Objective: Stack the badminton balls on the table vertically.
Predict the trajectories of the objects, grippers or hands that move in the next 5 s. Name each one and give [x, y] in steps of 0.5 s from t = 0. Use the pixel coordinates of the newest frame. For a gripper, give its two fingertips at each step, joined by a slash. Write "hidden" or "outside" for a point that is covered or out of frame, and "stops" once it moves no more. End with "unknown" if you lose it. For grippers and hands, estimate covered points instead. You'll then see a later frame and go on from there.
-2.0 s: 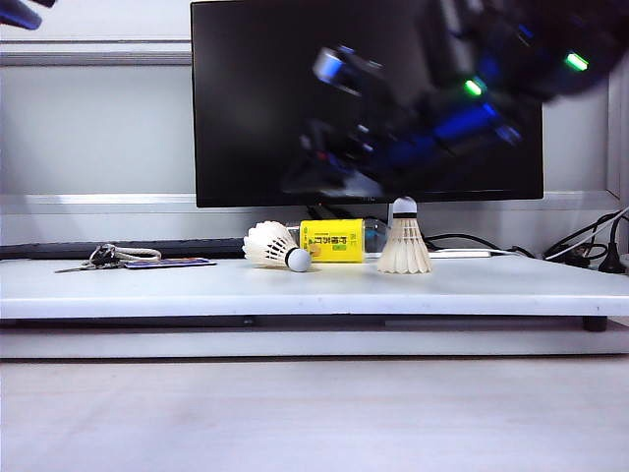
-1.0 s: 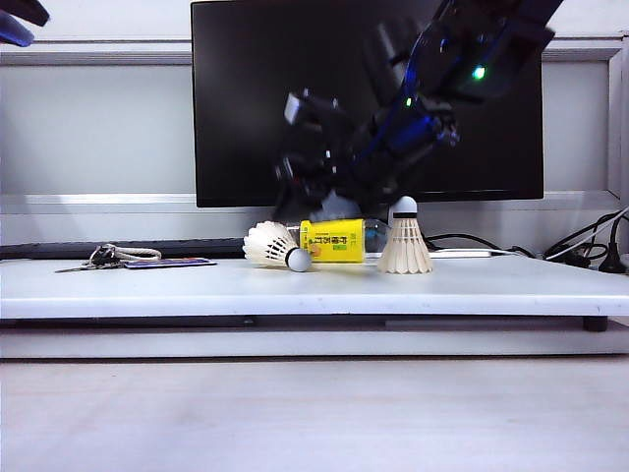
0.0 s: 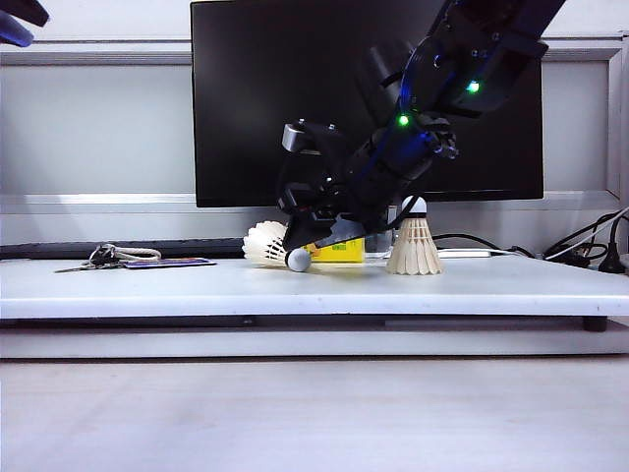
robot's left gripper: [24, 38]/[39, 18] [24, 38]/[39, 18] [24, 38]/[39, 18] [24, 38]/[39, 18] [25, 38]/[39, 18] [25, 37]/[40, 18] [25, 37]/[40, 18] [52, 13]/outside [159, 88]/[165, 91] [203, 214]/[201, 224] [259, 178]/[251, 196]
robot's right gripper: [283, 249]/[313, 247] [285, 259]/[316, 257] [281, 255]/[311, 251] [282, 264]/[304, 261] [279, 241]/[295, 240] [279, 266]/[299, 263] [280, 272]/[301, 269] [277, 255]/[306, 251] [301, 105]/[331, 107] [393, 13]/[418, 18] [473, 4]/[501, 11]

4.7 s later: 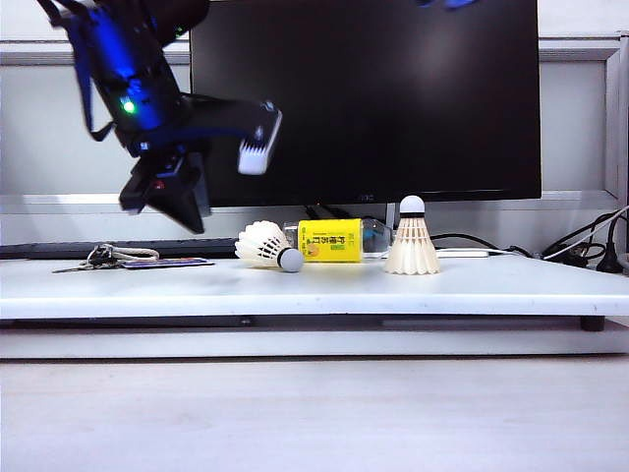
robot's left gripper: [213, 216]/[205, 233] [267, 174]/[259, 192] [303, 181]/[300, 194] [305, 191]/[311, 198] [299, 207]/[298, 213] [301, 232]/[294, 239] [280, 241]/[268, 252] [292, 248]/[279, 259] [295, 253]/[281, 264] [300, 253]/[282, 268] [307, 257]/[289, 271]
robot's right gripper: outside/[449, 2] outside/[506, 2] outside/[511, 8] outside/[511, 9] [483, 0]/[512, 10] [494, 16]/[522, 25] [499, 22]/[527, 32] stops

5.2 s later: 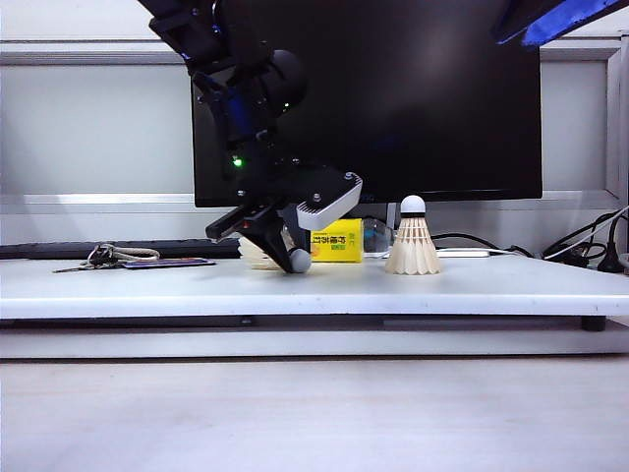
white feather shuttlecock: [273, 248] [283, 247] [304, 228] [348, 111] [390, 108] [463, 234] [462, 249] stops
robot's left gripper: [312, 264]/[294, 278] [318, 263]/[305, 275] [343, 240]/[338, 254] [373, 39]/[380, 32] [412, 75]/[419, 62] [440, 115]/[455, 104] [435, 112]/[449, 90] [437, 240]/[414, 272] [467, 201]/[446, 237] [527, 201]/[506, 242] [526, 211]/[510, 252]
robot's right gripper: [497, 25]/[525, 35] [497, 25]/[525, 35] [522, 36]/[555, 39] outside outside outside outside outside outside outside outside

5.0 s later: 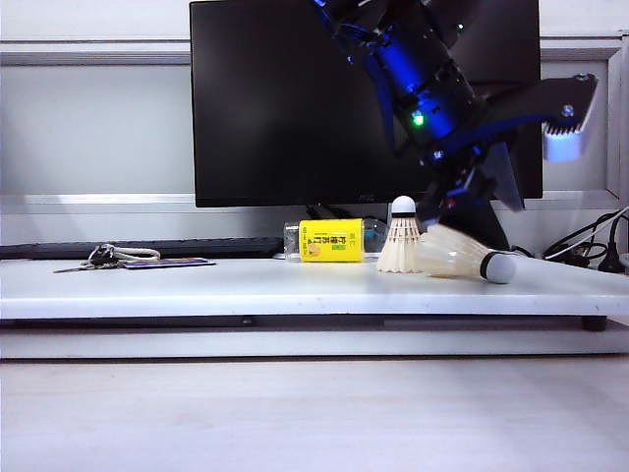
white feather shuttlecock: [462, 253] [462, 253] [462, 253] [462, 253] [461, 253] [460, 253] [459, 253] [458, 253] [466, 235] [463, 195] [445, 110]
robot's left gripper: [526, 208]/[511, 248] [528, 220]/[513, 258] [525, 227]/[510, 265] [522, 249]/[508, 284] [511, 255]/[501, 282] [506, 260]/[497, 285] [507, 260]/[497, 284] [506, 263]/[500, 279] [513, 239]/[511, 254] [504, 178]/[510, 189] [466, 80]/[475, 77]

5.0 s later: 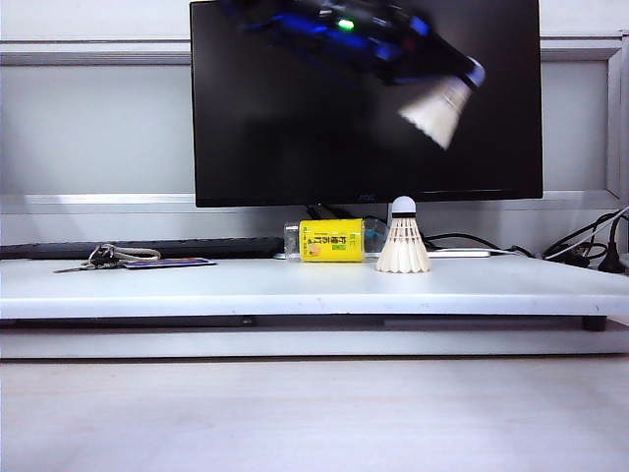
white feather shuttlecock: [443, 103] [404, 123] [414, 138] [417, 164] [414, 188] [413, 188] [408, 198] [405, 211] stops
robot's left gripper: [461, 76]/[469, 72] [427, 105]/[433, 96] [434, 119]/[442, 108] [438, 140]/[446, 131] [437, 172]/[445, 163] [435, 166]/[444, 158] [427, 174]/[437, 166] [422, 186]/[436, 173] [412, 118]/[435, 93] outside outside

